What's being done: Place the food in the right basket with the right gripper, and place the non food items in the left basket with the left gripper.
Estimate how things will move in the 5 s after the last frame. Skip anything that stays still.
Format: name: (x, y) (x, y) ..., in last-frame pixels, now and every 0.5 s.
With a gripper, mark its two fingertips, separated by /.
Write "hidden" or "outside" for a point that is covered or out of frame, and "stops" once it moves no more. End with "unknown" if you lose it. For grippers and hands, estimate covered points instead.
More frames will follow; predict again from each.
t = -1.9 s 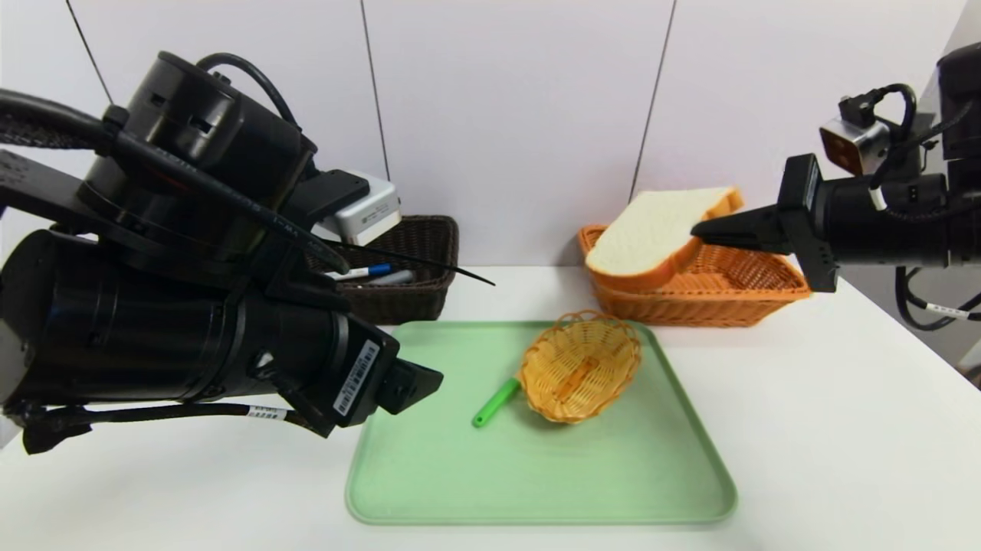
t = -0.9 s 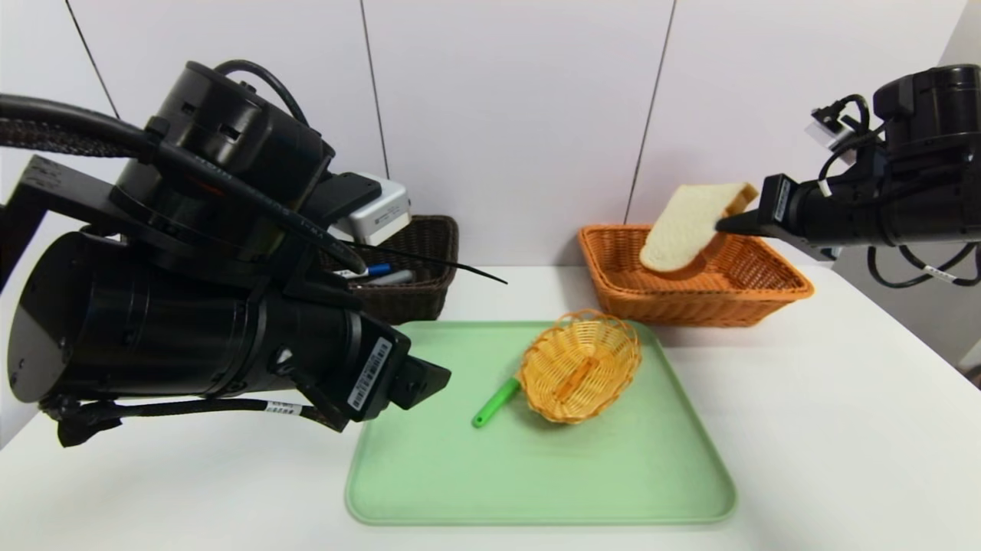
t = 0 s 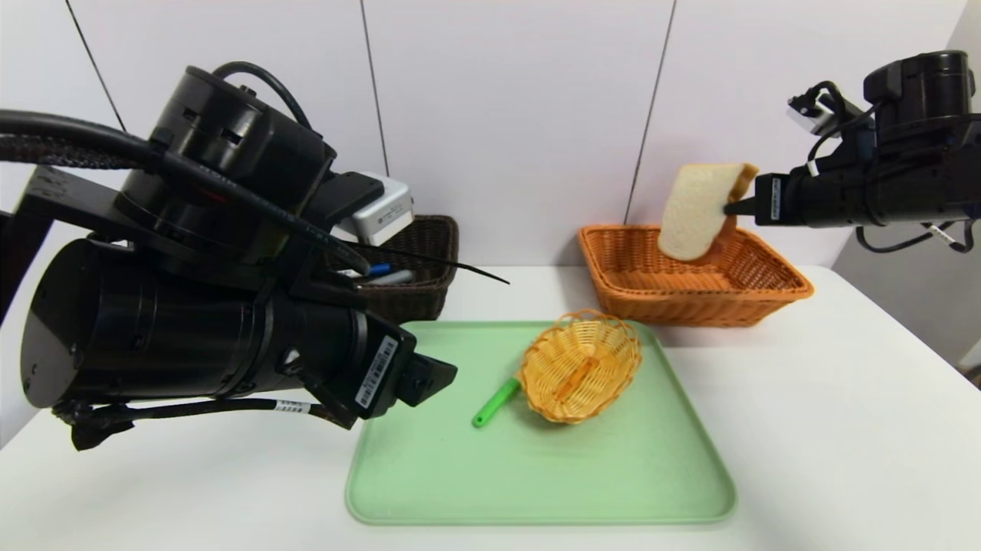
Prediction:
slice of white bread: (704, 210) (684, 225) (691, 247) (703, 262) (714, 264) stops
robot's left gripper: (366, 315)/(451, 363) (366, 315)/(451, 363) (370, 315)/(454, 363) (372, 314)/(456, 361) (385, 298)/(471, 341) (418, 274)/(503, 310) (433, 300)/(513, 337) (443, 334)/(510, 391) (446, 339)/(505, 392) (464, 336)/(521, 384) (483, 342)/(541, 393)
robot's right gripper: (731, 213)/(733, 213) (710, 223)/(712, 223) (686, 229)/(715, 233) (719, 206)/(766, 214) (784, 206)/(846, 224) (839, 258)/(899, 288) (903, 325)/(941, 344) (925, 348)/(962, 364) (926, 355)/(965, 371) (939, 366)/(979, 382) (944, 373)/outside

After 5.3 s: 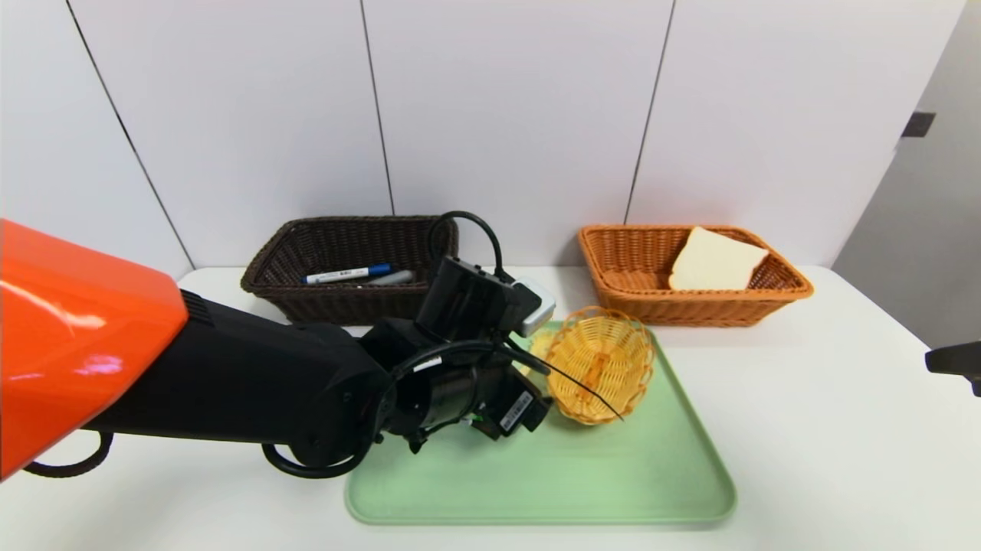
yellow pasta spoon with green handle: (518, 380) (518, 380) (518, 380) (518, 380) (518, 378) (504, 358) (470, 298) (436, 237) (403, 200) (373, 228) (357, 242)
robot's left gripper: (490, 341)/(548, 394) (488, 344)/(545, 396) (486, 340)/(541, 387) (482, 343)/(536, 388) (489, 352)/(526, 383) (504, 367)/(508, 370) (503, 352)/(507, 355) (487, 289)/(491, 292) (383, 188)/(387, 190) (350, 223)/(352, 227) (346, 244)/(347, 248)
robot's right gripper: (944, 371)/outside (941, 375)/outside (937, 383)/(979, 401) (939, 386)/outside (939, 387)/outside (940, 387)/outside (943, 388)/outside (944, 389)/outside (946, 393)/outside (958, 399)/outside outside

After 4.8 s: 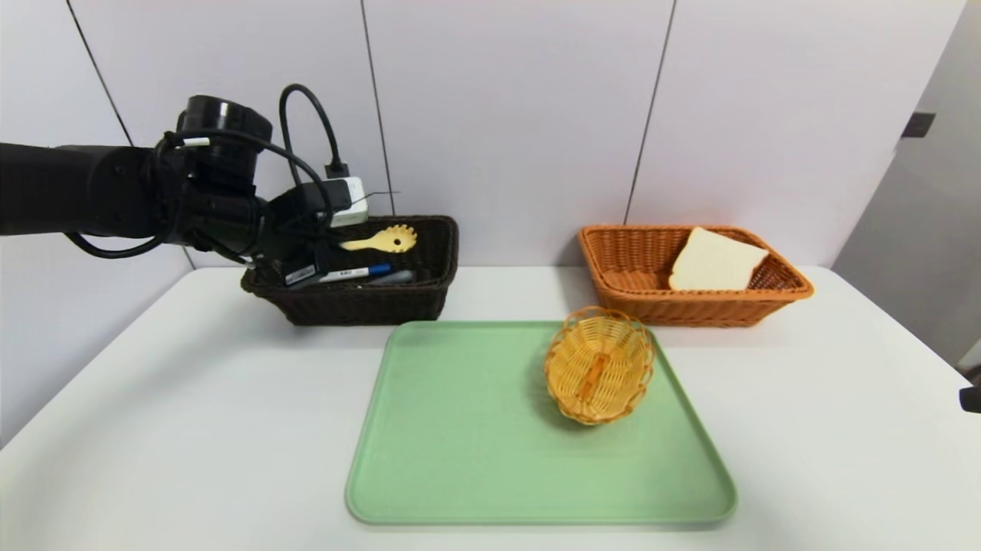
yellow pasta spoon with green handle: (356, 245) (359, 239) (362, 272) stops
robot's left gripper: (347, 244)/(348, 248) (350, 236)/(351, 240) (349, 220)/(357, 239) (333, 191)/(360, 226) (232, 184)/(298, 197) outside/(111, 327) outside outside outside outside outside
robot's right gripper: (979, 408)/outside outside outside outside outside outside outside outside outside outside outside

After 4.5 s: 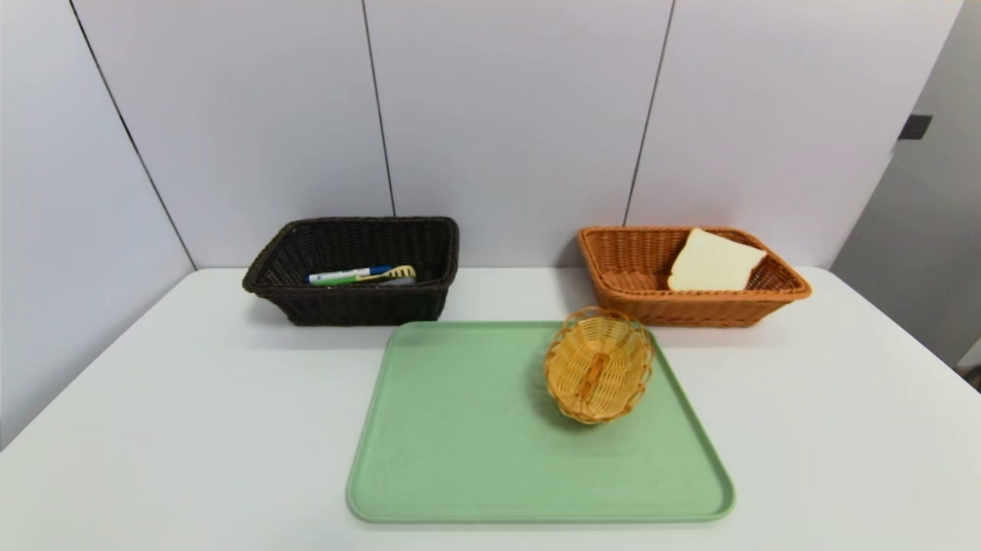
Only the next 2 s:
robot's right gripper: outside (395, 238)/outside outside outside outside

